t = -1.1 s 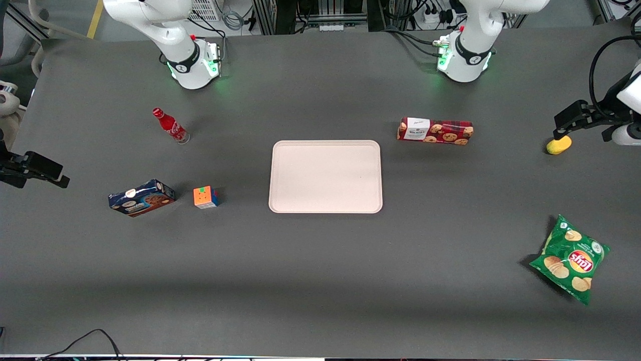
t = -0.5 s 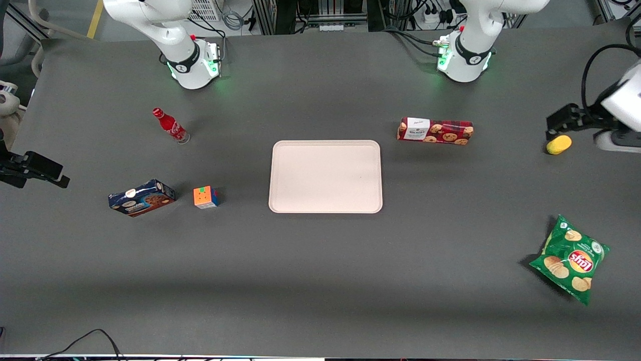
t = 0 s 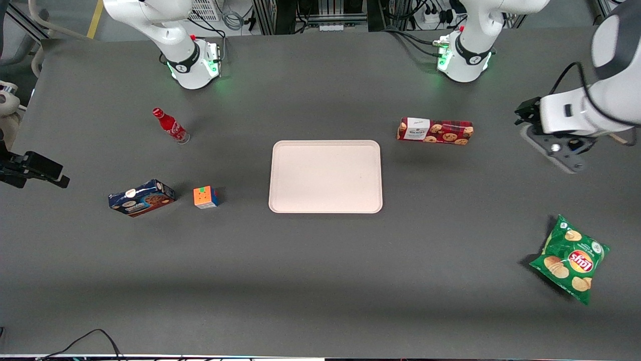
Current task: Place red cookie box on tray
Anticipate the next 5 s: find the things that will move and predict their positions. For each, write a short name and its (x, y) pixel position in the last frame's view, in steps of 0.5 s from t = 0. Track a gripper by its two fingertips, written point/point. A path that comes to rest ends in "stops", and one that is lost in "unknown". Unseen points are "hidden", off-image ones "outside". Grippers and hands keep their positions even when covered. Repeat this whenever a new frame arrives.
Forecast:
red cookie box: (435, 131) (435, 131) (435, 131) (435, 131) (435, 131) (435, 131) (435, 132) (433, 134) (427, 141) (420, 149) (390, 158)
gripper: (519, 122)/(548, 145) (483, 116)/(497, 145) (460, 111)/(467, 138) (439, 111)/(444, 135) (435, 118)/(439, 141) (436, 117)/(439, 140) (434, 123)/(436, 139) (436, 132)/(436, 135) (439, 141)/(440, 145) (429, 145)/(431, 149) (394, 148)/(397, 151)

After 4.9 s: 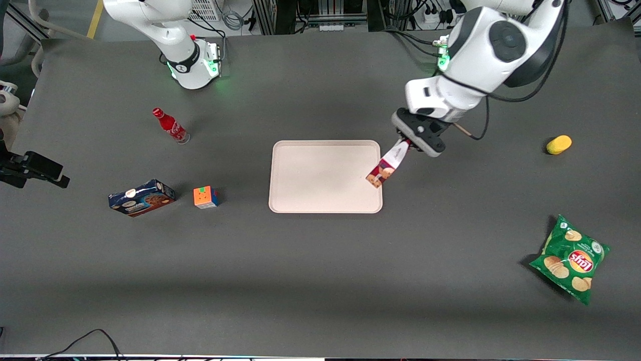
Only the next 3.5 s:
red cookie box: (396, 155) (367, 166) (359, 170) stops
gripper: (401, 146)/(405, 149) (361, 158)/(365, 159) (356, 167)/(359, 168) (359, 165)/(363, 165) (360, 169)/(364, 169) (354, 169)/(370, 171) (367, 170)/(398, 173) (445, 161)/(485, 162)

